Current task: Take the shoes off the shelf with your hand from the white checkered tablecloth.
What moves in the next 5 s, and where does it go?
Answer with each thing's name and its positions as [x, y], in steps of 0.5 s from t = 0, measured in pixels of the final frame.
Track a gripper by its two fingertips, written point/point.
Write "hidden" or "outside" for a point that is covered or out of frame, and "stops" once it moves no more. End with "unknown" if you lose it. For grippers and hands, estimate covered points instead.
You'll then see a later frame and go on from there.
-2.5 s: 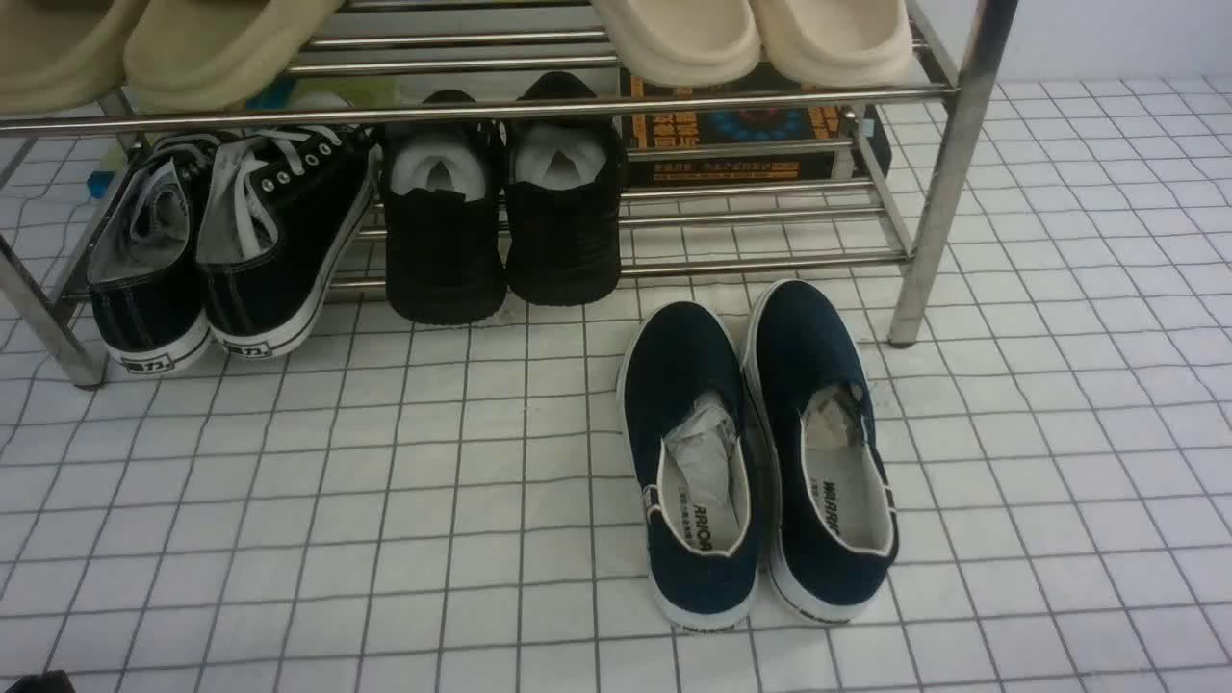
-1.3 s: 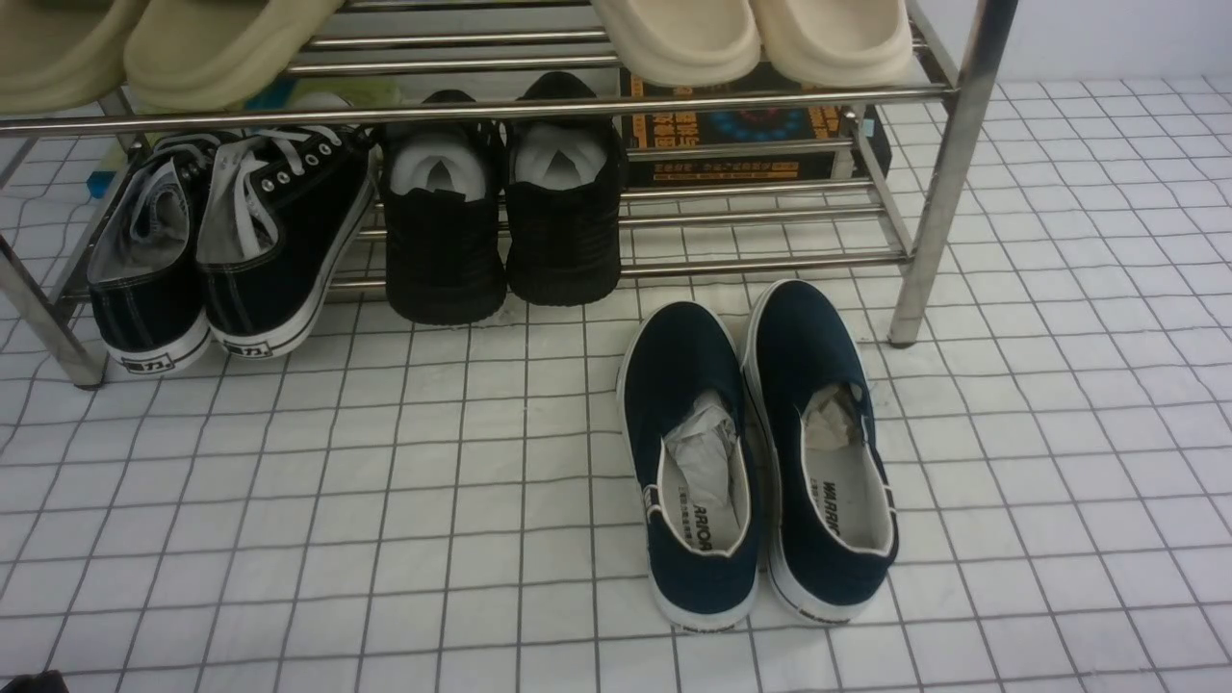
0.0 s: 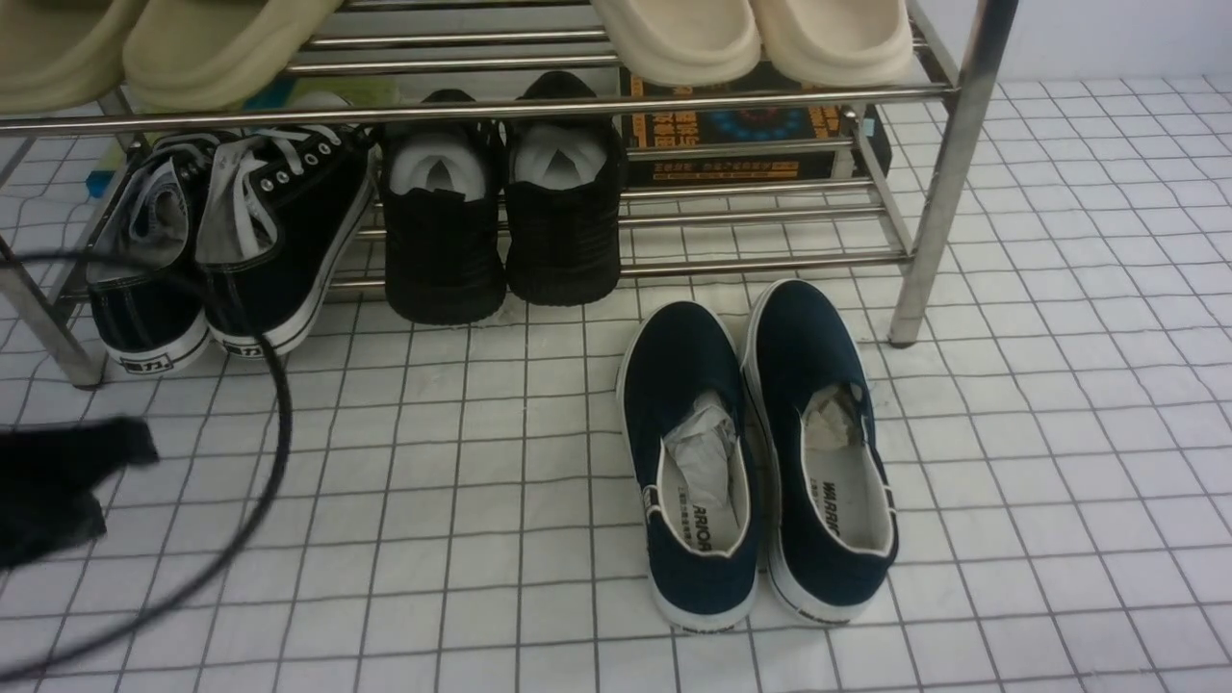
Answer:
black canvas sneaker with white laces: [154, 246] [154, 246] [154, 246] [155, 247] [149, 274] [103, 394] [75, 492] [79, 535] stops
robot's left gripper: [87, 532]/[87, 532] [60, 303]/[63, 301] [69, 263]/[100, 231] [76, 286]/[107, 254] [100, 295]/[104, 291] outside outside outside [67, 290]/[121, 253] [179, 234]/[223, 203] [224, 267]/[231, 263]

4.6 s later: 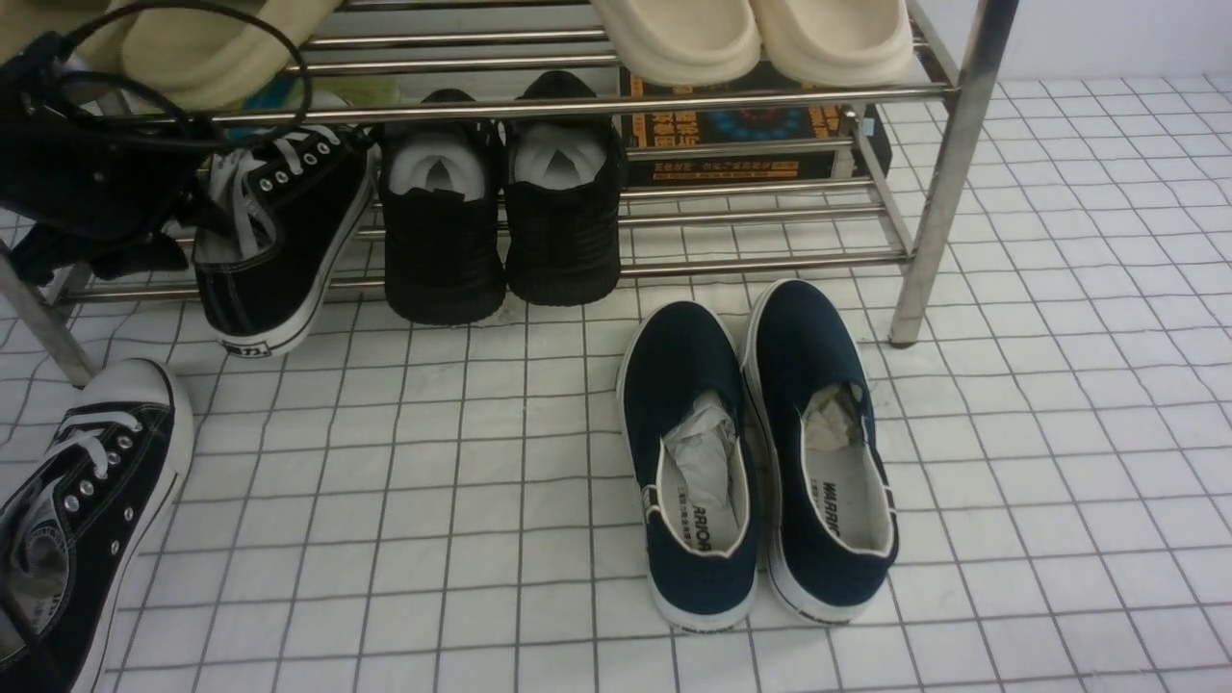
black canvas sneaker with white laces: [285, 229] [273, 229] [244, 360] [254, 500] [252, 507] stops
robot's left gripper: [189, 254]/[232, 224] [224, 270]/[227, 268] [158, 386]/[161, 385] [173, 549]/[176, 548] [156, 555]/[159, 553] [55, 544]/[111, 523] outside [119, 507]/[119, 507] [44, 549]/[47, 549] [9, 635]/[14, 635] outside

